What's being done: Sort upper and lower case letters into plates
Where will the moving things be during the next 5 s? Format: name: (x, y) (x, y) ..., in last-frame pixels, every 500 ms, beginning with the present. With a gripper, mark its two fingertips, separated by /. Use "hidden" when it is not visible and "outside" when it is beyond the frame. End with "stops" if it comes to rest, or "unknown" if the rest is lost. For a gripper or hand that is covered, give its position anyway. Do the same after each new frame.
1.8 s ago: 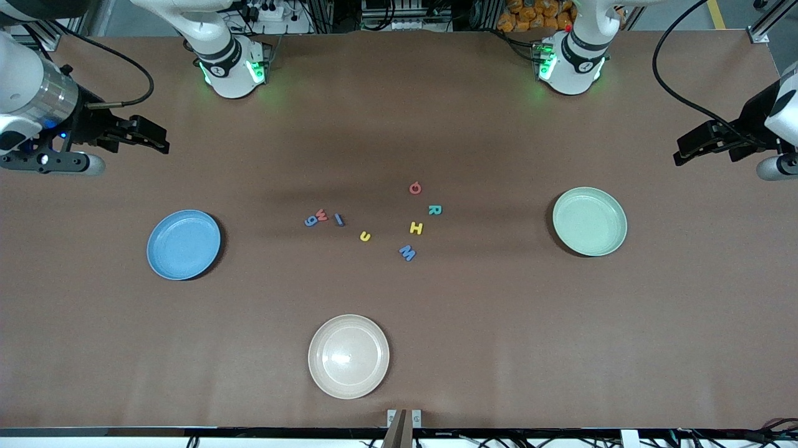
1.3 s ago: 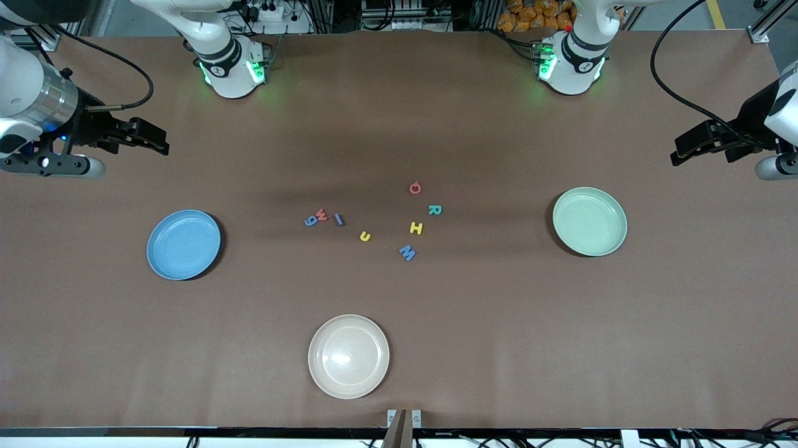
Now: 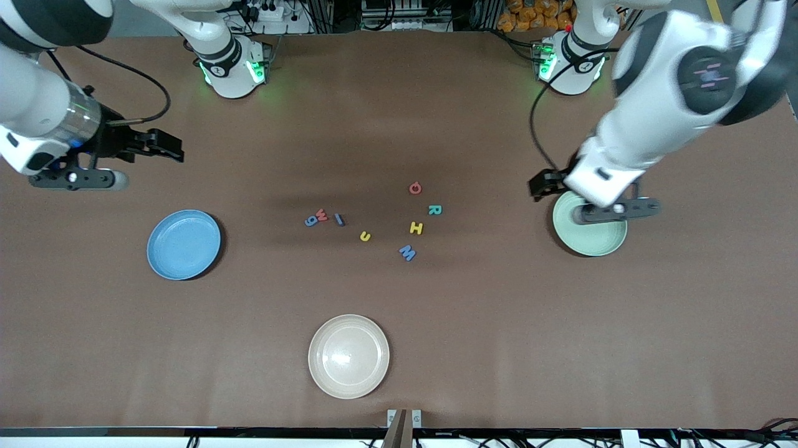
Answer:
robot's left gripper: (537, 198)/(581, 194) (471, 208)/(509, 198) (449, 218)/(484, 210) (428, 210)/(461, 206) (426, 209)/(457, 206) (420, 207)/(451, 205) (422, 209)/(453, 208) (422, 210)/(453, 210) (425, 211)/(447, 211) stops
robot's right gripper: (137, 158)/(182, 157) (200, 182)/(243, 176) (262, 197)/(302, 193) (298, 212)/(334, 207) (308, 214)/(342, 211) (320, 222)/(352, 218) (320, 227)/(351, 222) (327, 223)/(355, 217) (332, 223)/(348, 220) (335, 224)/(338, 224) (320, 230)/(324, 229)

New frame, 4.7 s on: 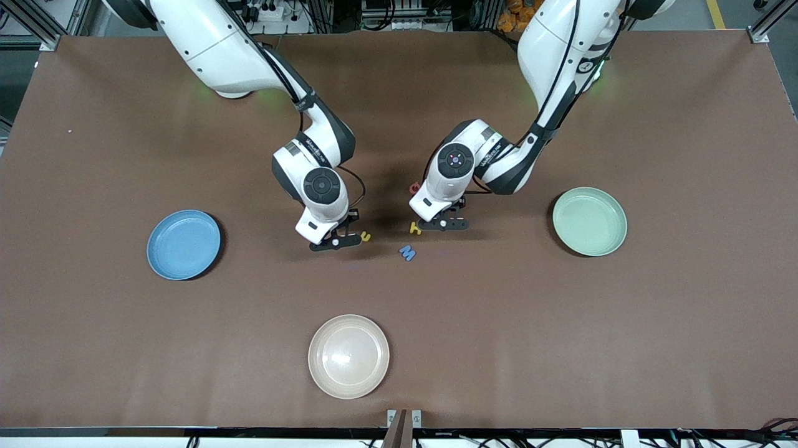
robot's left gripper: (427, 211)/(440, 211) (435, 213)/(448, 213) (503, 225)/(517, 225) (592, 236)/(606, 236) (588, 231)/(601, 232) (581, 228)/(595, 229) (568, 229)/(597, 232) (542, 222)/(577, 223) (481, 207)/(515, 203) (435, 194)/(467, 190) (421, 186)/(453, 180)
robot's right gripper: (334, 225)/(337, 224) (294, 241)/(298, 240) (218, 254)/(221, 253) (184, 252)/(187, 251) (181, 252)/(190, 249) (175, 255)/(200, 247) (213, 250)/(240, 245) (241, 241)/(268, 239) (257, 238)/(285, 238) (259, 236)/(286, 237) (274, 232)/(300, 237)

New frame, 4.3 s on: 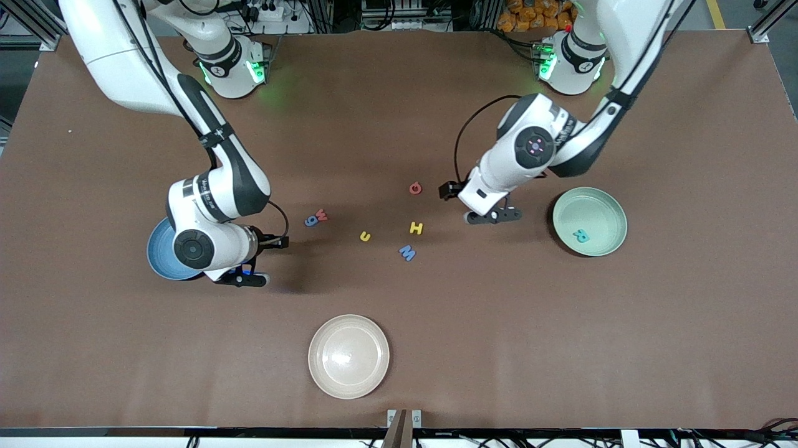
robot's left gripper: (447, 198)/(479, 195) (425, 187)/(456, 183) (406, 192)/(437, 185) (403, 198)/(434, 192) (402, 198)/(432, 192) (403, 199)/(432, 193) (402, 199)/(432, 193) (402, 199)/(431, 191) (401, 195)/(430, 188) (404, 195)/(423, 190) (408, 194)/(419, 191)
robot's right gripper: (255, 238)/(282, 239) (268, 233)/(295, 237) (283, 227)/(307, 237) (292, 220)/(311, 239) (305, 216)/(322, 235) (302, 214)/(319, 233) (298, 212)/(315, 230) (299, 212)/(314, 228) (300, 212)/(315, 227) (302, 213)/(315, 227) (305, 216)/(314, 225)

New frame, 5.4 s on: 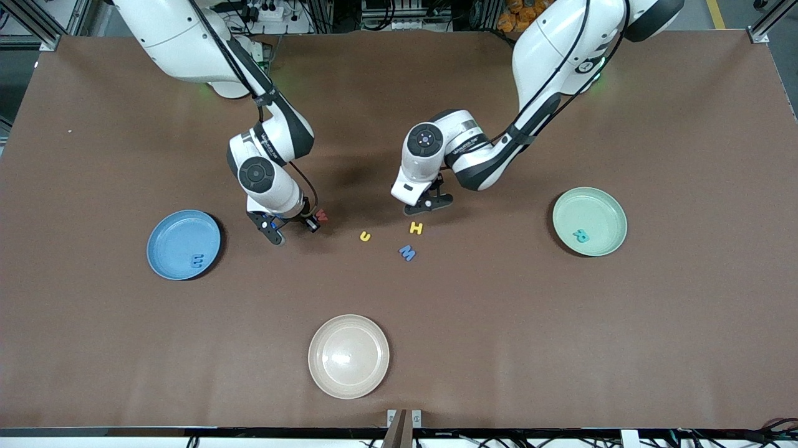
red letter Q: hidden hidden hidden (557, 220) (580, 220) hidden hidden hidden hidden hidden (589, 227)
robot's left gripper: (409, 196)/(420, 193) (422, 200)/(433, 197) (485, 219)/(497, 214) (550, 230)/(563, 226) (575, 227)/(586, 222) (587, 228)/(602, 223) (580, 233)/(612, 223) (556, 230)/(591, 225) (529, 223)/(565, 222) (462, 209)/(497, 207) (420, 204)/(452, 196)
robot's right gripper: (307, 217)/(312, 223) (302, 216)/(308, 223) (260, 228)/(267, 233) (198, 234)/(206, 237) (178, 235)/(190, 238) (176, 233)/(202, 241) (226, 226)/(250, 239) (274, 222)/(294, 239) (302, 215)/(318, 233) (312, 208)/(328, 226) (312, 207)/(327, 224)

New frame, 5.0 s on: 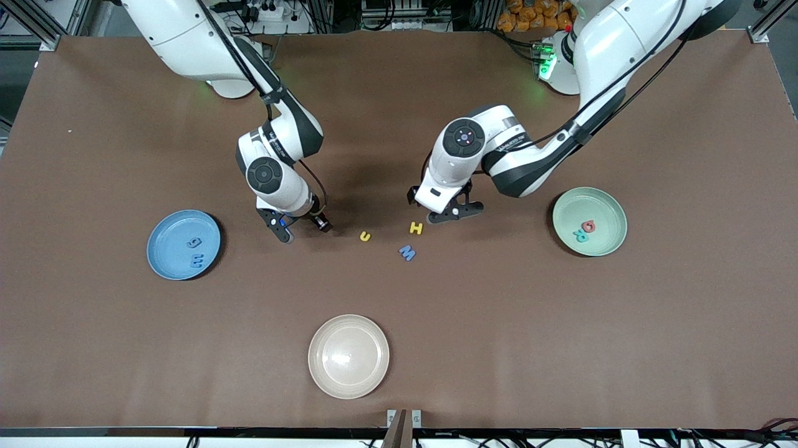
robot's left gripper: (419, 204)/(451, 196) (410, 204)/(441, 196) (405, 203)/(436, 197) (404, 213)/(436, 210) (409, 221)/(440, 223) (406, 223)/(437, 226) (402, 224)/(433, 226) (401, 223)/(432, 227) (405, 225)/(426, 227) (408, 226)/(420, 228) (415, 230)/(426, 231)
robot's right gripper: (312, 207)/(327, 224) (314, 206)/(328, 223) (317, 209)/(329, 222) (320, 212)/(328, 220) (312, 211)/(320, 220) (249, 226)/(259, 233) (188, 228)/(200, 233) (181, 228)/(200, 235) (193, 227)/(221, 238) (246, 224)/(274, 236) (282, 228)/(310, 238)

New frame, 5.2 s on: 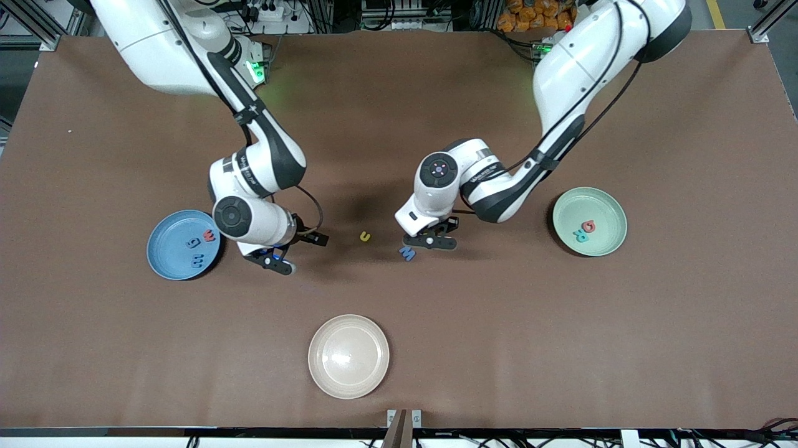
robot's left gripper: (423, 232)/(435, 233) (472, 233)/(485, 233) (519, 239)/(532, 237) (563, 234)/(575, 231) (584, 231)/(595, 227) (577, 234)/(604, 224) (557, 230)/(591, 227) (516, 218)/(552, 223) (491, 211)/(527, 217) (470, 209)/(507, 214) (430, 205)/(466, 213)
robot's right gripper: (295, 228)/(323, 238) (335, 221)/(362, 230) (348, 222)/(372, 234) (353, 227)/(377, 239) (353, 229)/(375, 240) (359, 230)/(373, 237) (362, 232)/(369, 236) (357, 232)/(365, 237) (310, 242)/(318, 246) (232, 240)/(241, 242) (180, 240)/(190, 241)

